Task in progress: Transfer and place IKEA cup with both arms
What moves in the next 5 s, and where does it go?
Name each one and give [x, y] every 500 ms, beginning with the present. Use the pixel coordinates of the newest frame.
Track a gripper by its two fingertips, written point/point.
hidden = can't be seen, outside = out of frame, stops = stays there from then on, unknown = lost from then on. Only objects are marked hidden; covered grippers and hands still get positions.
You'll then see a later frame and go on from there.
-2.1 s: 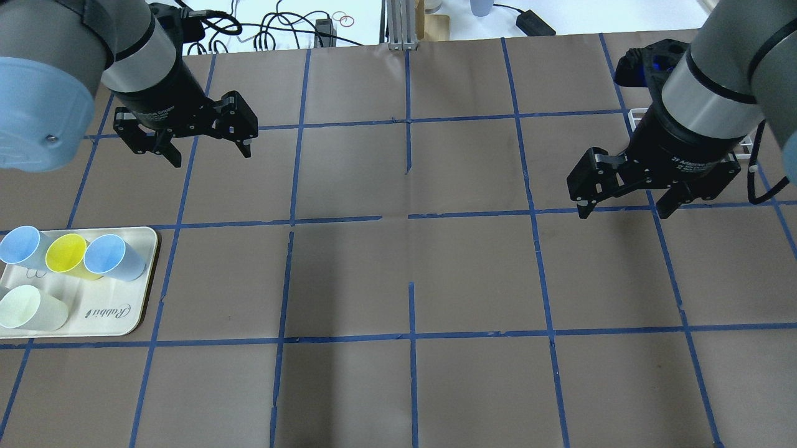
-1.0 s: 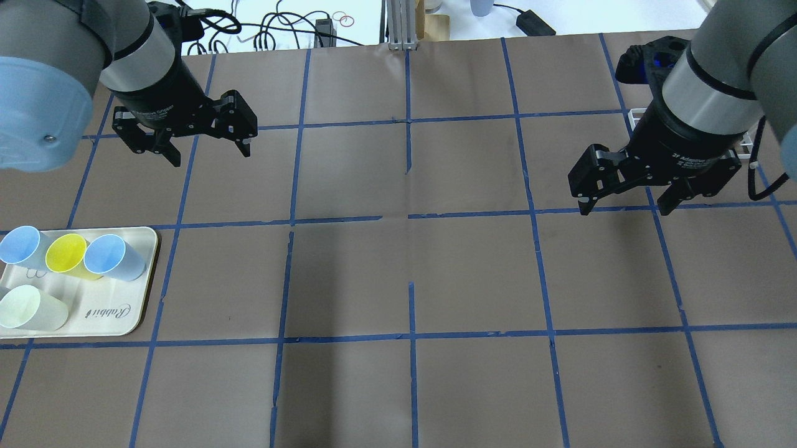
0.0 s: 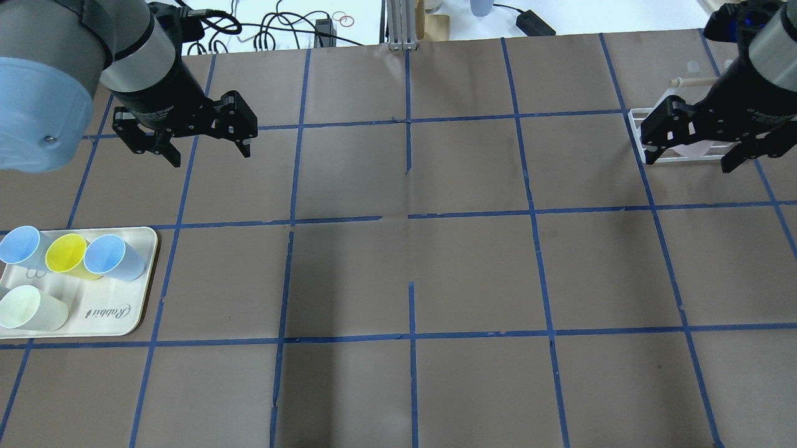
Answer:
robot's right gripper: [649, 159]/[720, 167] [687, 134]/[753, 132] [707, 121]/[764, 107] [713, 121]/[766, 108] [704, 127]/[754, 115] [690, 129]/[737, 117] [683, 130]/[729, 118] [682, 125]/[728, 112] [681, 129]/[725, 117] [685, 127]/[727, 116] [687, 126]/[722, 116]

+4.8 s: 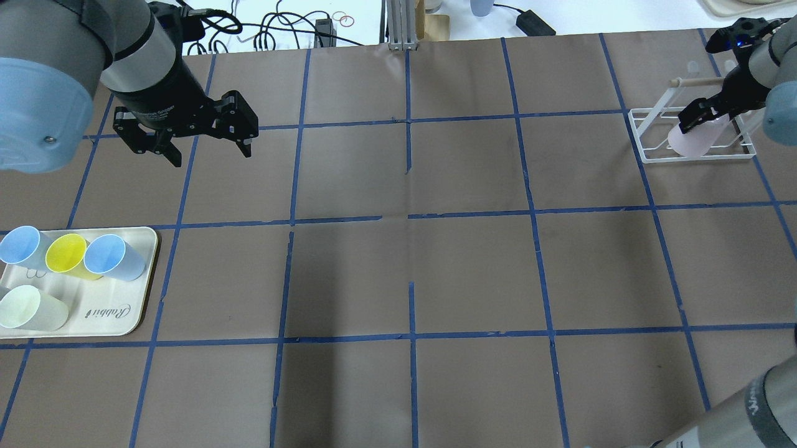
pale pink cup: [696, 133] [697, 133] [703, 133] [717, 121] [733, 107] [744, 100] [660, 107] [534, 110] [425, 96] [369, 80] [360, 79]
robot's left gripper: [182, 161]/[245, 151] [182, 160]/[245, 151] [182, 160]/[245, 151] [182, 161]/[245, 152] [183, 161]/[245, 152] [190, 165]/[252, 154] [184, 171]/[241, 153] [167, 172]/[215, 149] [176, 181]/[205, 150] [233, 172]/[245, 133] [281, 119]/[280, 69]
robot's right gripper: [686, 126]/[725, 116] [689, 126]/[722, 117] [694, 125]/[727, 116] [708, 115]/[744, 104] [723, 98]/[762, 85] [735, 88]/[777, 74] [646, 95]/[684, 86] [518, 98]/[554, 98] [407, 76]/[439, 96] [360, 38]/[379, 83] [363, 51]/[371, 100]

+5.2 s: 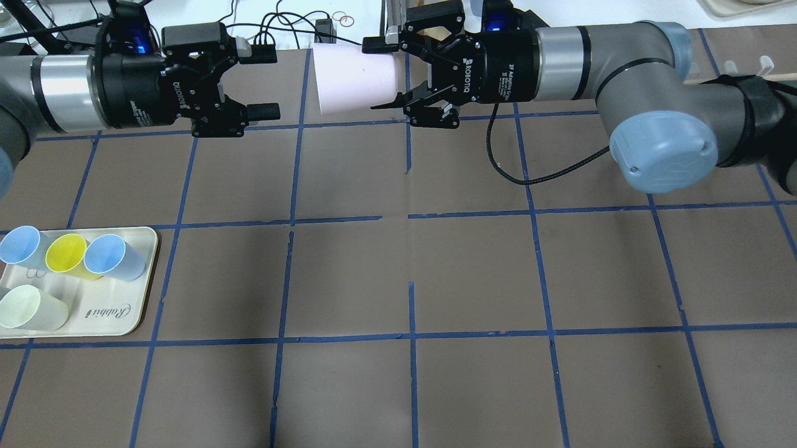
pale pink cup: [355, 78] [352, 78] [349, 77] [347, 78] [349, 81] [342, 96] [314, 127] [285, 159] [182, 214] [100, 255] [70, 287]
robot's left gripper: [283, 96]/[278, 39] [300, 82]/[293, 21] [316, 88]/[311, 25] [334, 93]/[332, 35] [344, 72]/[344, 58] [344, 65]/[344, 62] [340, 61]/[340, 57] [301, 133]/[303, 131] [197, 207]/[200, 207] [111, 251]/[113, 250] [85, 285]/[88, 285]
robot's right gripper: [363, 50]/[370, 100] [360, 46]/[367, 97] [357, 48]/[363, 100] [354, 50]/[361, 102] [354, 51]/[361, 102] [357, 50]/[365, 104] [378, 31]/[384, 104] [425, 26]/[430, 95] [444, 70]/[467, 125] [472, 121]/[516, 160] [553, 159]/[616, 183]

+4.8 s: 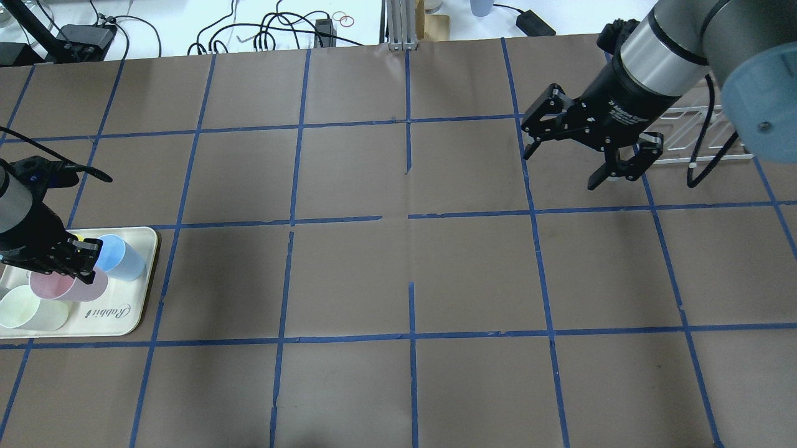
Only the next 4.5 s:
pale pink cup: [68, 281] [73, 295] [82, 298] [89, 299] [95, 299] [100, 298] stops
robot's left gripper: [88, 277]/[91, 277] [91, 294]/[94, 293] [100, 300]/[103, 300] [107, 298]/[109, 297] [101, 295]/[119, 294] [70, 272]/[122, 270] [85, 217]/[144, 212] [156, 170]/[218, 167] [192, 166]/[254, 161] [200, 164]/[260, 159]
robot's right gripper: [527, 155]/[584, 183] [568, 170]/[638, 188] [561, 181]/[631, 191] [562, 182]/[632, 190] [565, 181]/[635, 190] stops

